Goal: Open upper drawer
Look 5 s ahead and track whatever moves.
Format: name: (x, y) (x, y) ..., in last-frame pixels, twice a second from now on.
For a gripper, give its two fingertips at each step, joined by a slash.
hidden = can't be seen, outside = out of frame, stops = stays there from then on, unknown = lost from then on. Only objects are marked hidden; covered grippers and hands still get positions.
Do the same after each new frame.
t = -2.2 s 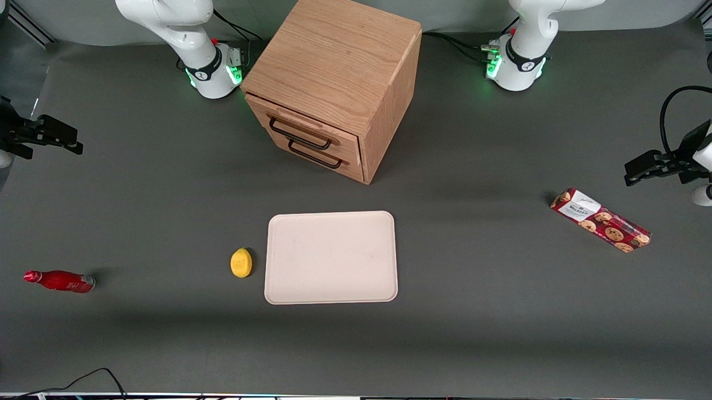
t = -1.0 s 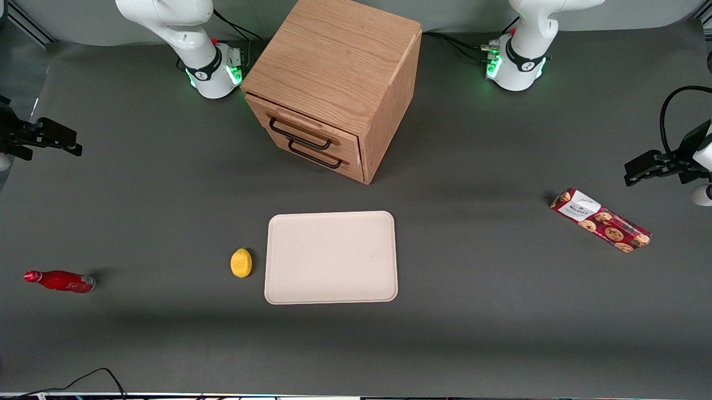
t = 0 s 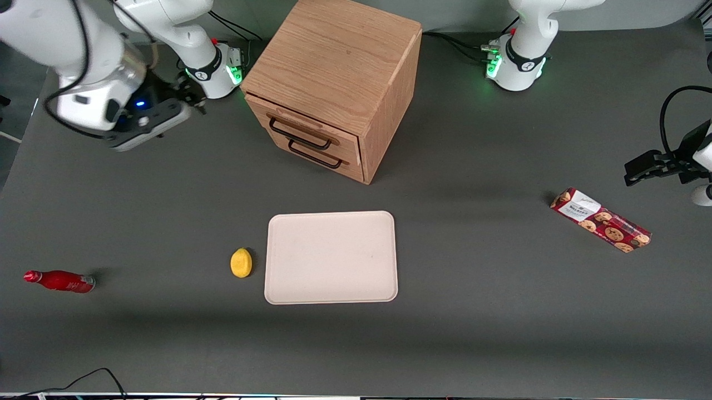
wooden upper drawer with black handle: (326, 92) (326, 92) (326, 92) (326, 92) (326, 92) (326, 92) (326, 92) (326, 92) (326, 92) (323, 97) (317, 107)
gripper: (158, 134)/(198, 113) (221, 118)/(255, 91) (246, 115)/(276, 86) (256, 140)/(282, 112) (267, 156)/(290, 130) (276, 153)/(298, 127) (279, 156)/(300, 130) (282, 160)/(304, 135) (284, 162)/(305, 138) (281, 167)/(303, 143) (277, 178)/(298, 153)

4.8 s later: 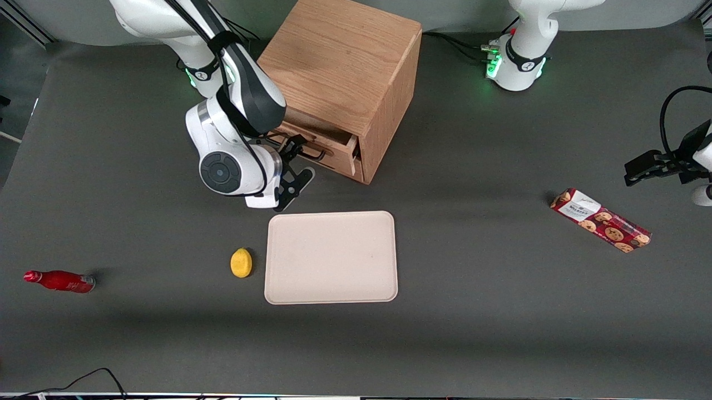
wooden upper drawer with black handle: (320, 102) (315, 113) (309, 123) (304, 133) (299, 140) (295, 147) (292, 153) (288, 160) (286, 164) stops
gripper: (279, 172)/(300, 148) (275, 184)/(296, 159) (268, 198)/(289, 173) (262, 207)/(283, 183) (256, 217)/(277, 192) (249, 222)/(269, 198) (240, 229)/(262, 205) (230, 237)/(250, 211) (223, 242)/(243, 216) (231, 244)/(252, 216) (235, 252)/(256, 224)

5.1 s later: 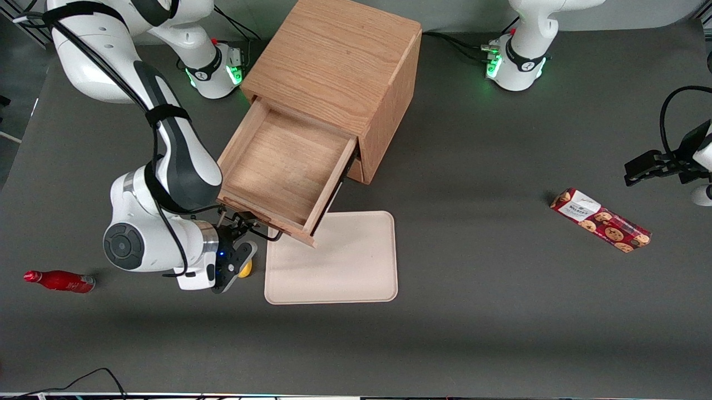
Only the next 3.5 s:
gripper: (236, 254)/(256, 227) (234, 257)/(253, 229) (233, 260)/(251, 230) (233, 261)/(251, 231) (211, 262)/(232, 229) (179, 216)/(210, 189) (116, 195)/(155, 182) (95, 163)/(137, 158)

